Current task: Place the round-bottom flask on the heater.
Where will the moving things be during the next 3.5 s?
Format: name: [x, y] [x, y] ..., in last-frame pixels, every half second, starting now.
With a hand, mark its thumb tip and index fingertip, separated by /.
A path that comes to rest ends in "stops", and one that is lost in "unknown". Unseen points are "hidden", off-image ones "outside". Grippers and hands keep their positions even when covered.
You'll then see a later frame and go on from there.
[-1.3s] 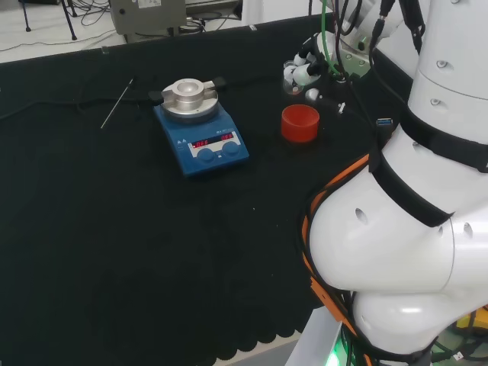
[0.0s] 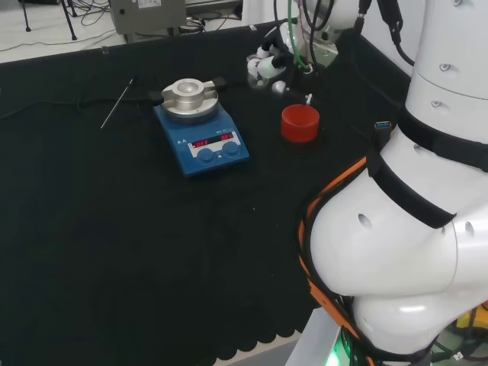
clear glass round-bottom flask: [256, 75] [232, 71] [211, 67] [194, 68] [187, 72] [183, 77] [183, 82] [184, 85]
five-fingered robot hand: [261, 70]/[252, 66] [236, 66]/[228, 62] [216, 61]/[208, 57] [199, 61]/[190, 58] [191, 65]/[183, 63] [188, 69]/[178, 67] [188, 74]/[181, 70] [190, 75]/[183, 71]

